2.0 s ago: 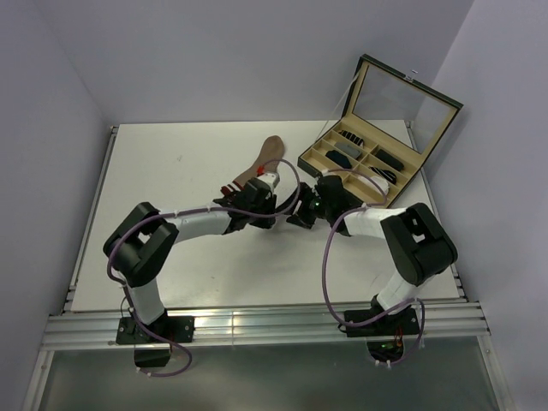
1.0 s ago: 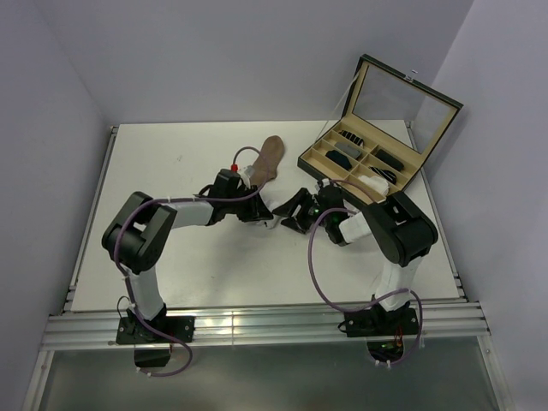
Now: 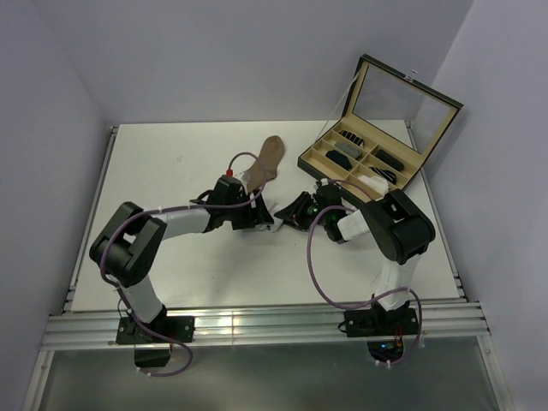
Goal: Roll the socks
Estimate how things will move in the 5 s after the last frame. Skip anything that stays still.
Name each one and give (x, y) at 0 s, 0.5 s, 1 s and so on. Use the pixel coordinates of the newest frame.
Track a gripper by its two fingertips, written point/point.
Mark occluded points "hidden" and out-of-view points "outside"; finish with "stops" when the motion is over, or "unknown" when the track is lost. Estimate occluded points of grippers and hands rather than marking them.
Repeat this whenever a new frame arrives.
white sock: (273, 218) hidden hidden (273, 217) hidden hidden (278, 219) (277, 220) (275, 222) (278, 216) (282, 205)
robot's left gripper: (255, 225)/(273, 221) (261, 227)/(283, 236) (263, 222)/(282, 233) (266, 224)/(277, 231) (270, 226)/(273, 227) (271, 224)/(274, 225) (272, 224)/(274, 224) (274, 226)/(277, 226) (275, 227)/(277, 227) (277, 232)/(279, 231) (271, 240)/(283, 236)

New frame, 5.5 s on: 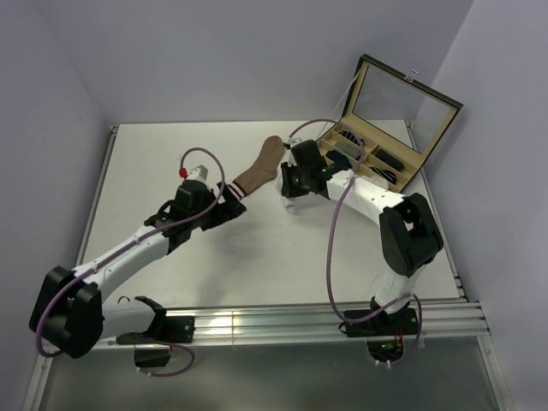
white sock: (287, 195) (323, 168) stops
robot's left gripper: (222, 217)/(244, 208) (161, 208)/(185, 193) (150, 213)/(176, 198) (150, 213)/(177, 199) (151, 213)/(177, 199) (152, 213)/(178, 199) (152, 213)/(178, 199) (156, 215)/(181, 201) (156, 214)/(182, 200) (144, 212)/(170, 196) (143, 213)/(169, 197)
robot's right gripper: (285, 193)/(288, 192) (318, 162)/(321, 161) (323, 165)/(326, 162) (322, 170)/(325, 168) (320, 171)/(328, 164) (320, 169)/(329, 161) (322, 160)/(327, 157) (323, 166)/(324, 165) (305, 147)/(314, 143) (236, 188)/(246, 182) (227, 203)/(236, 198)

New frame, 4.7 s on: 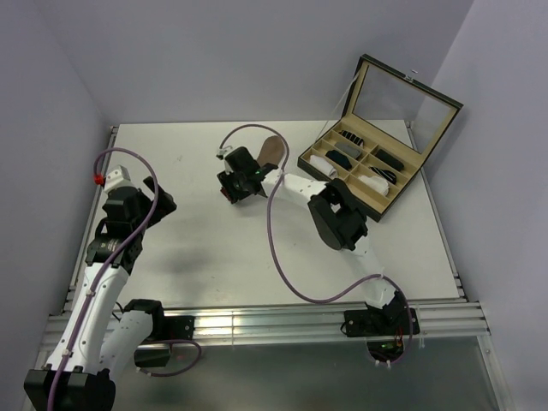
brown sock with striped cuff: (257, 170) (258, 182) (260, 193) (260, 193) (260, 193) (260, 193) (260, 194) (260, 195) (257, 199) (252, 205) (252, 204)
robot's left gripper: (143, 212)/(169, 196) (143, 213)/(169, 197) (143, 213)/(169, 197) (143, 211)/(170, 196) (150, 213)/(177, 200) (152, 214)/(178, 201) (152, 214)/(178, 201) (152, 214)/(179, 201) (160, 215)/(185, 201) (188, 233)/(207, 220) (201, 233)/(216, 221)
robot's right gripper: (230, 198)/(239, 193) (232, 211)/(241, 206) (249, 231)/(258, 225) (251, 209)/(262, 205) (258, 214)/(269, 210) (248, 232)/(256, 222) (250, 239)/(257, 228) (250, 234)/(251, 232) (241, 239)/(241, 239) (233, 238)/(233, 238) (234, 238)/(234, 238)

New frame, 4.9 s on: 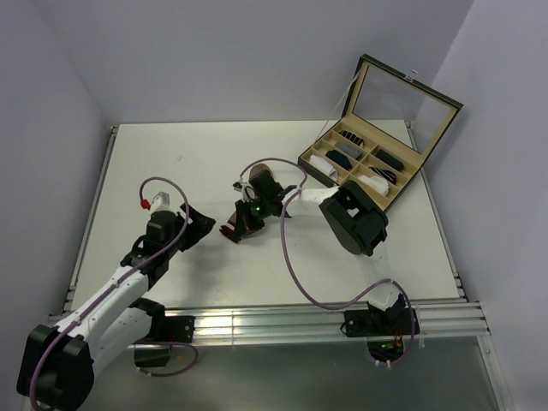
robot's left gripper: (197, 232)/(213, 220) (210, 233)/(217, 228) (216, 239)/(219, 237) (219, 233)/(223, 231) (220, 232)/(224, 229) (221, 229)/(226, 226) (222, 228)/(226, 226) (225, 225)/(228, 221) stops
robot's right gripper: (234, 238)/(234, 238) (235, 237)/(235, 237) (235, 237)/(235, 237) (235, 237)/(235, 237) (235, 237)/(235, 237) (234, 236)/(234, 236) (234, 236)/(234, 236) (233, 236)/(233, 236) (237, 230)/(245, 230) (238, 233)/(246, 231) (234, 229)/(240, 225)

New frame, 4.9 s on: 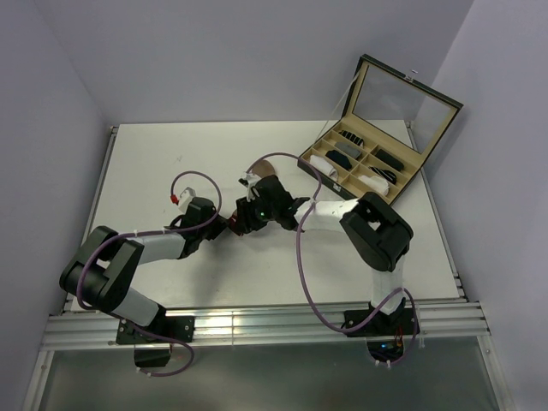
robot's left gripper: (224, 225)/(227, 221) (224, 225)/(227, 221) (224, 225)/(227, 221) (213, 238)/(224, 227) (222, 232)/(231, 223) (224, 231)/(231, 223) (227, 228)/(230, 224) stops
robot's right gripper: (234, 229)/(241, 225) (233, 233)/(239, 229) (237, 232)/(237, 232) (241, 229)/(241, 229) (239, 231)/(239, 231) (239, 233)/(239, 233) (239, 233)/(239, 233) (240, 233)/(242, 234) (239, 236)/(247, 230) (237, 244)/(245, 234) (234, 243)/(241, 234)

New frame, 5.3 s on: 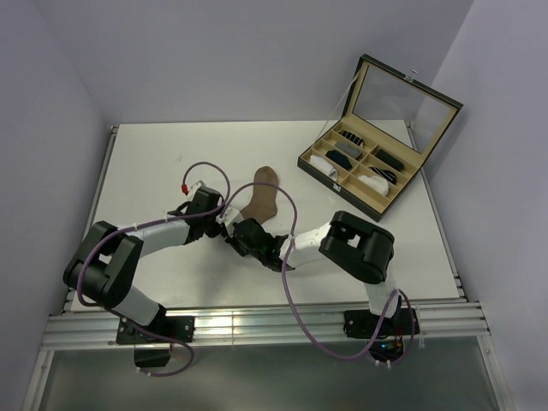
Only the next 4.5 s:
robot's left gripper: (229, 226)/(229, 226) (223, 231)/(226, 229) (211, 239)/(223, 227) (220, 238)/(229, 228) (226, 236)/(233, 229) stops
robot's right gripper: (232, 238)/(237, 234) (235, 234)/(235, 234) (242, 237)/(242, 237) (241, 241)/(241, 241) (241, 241)/(241, 241) (239, 242)/(239, 242) (242, 243)/(248, 241) (236, 243)/(244, 237) (231, 246)/(238, 240) (233, 246)/(236, 244)

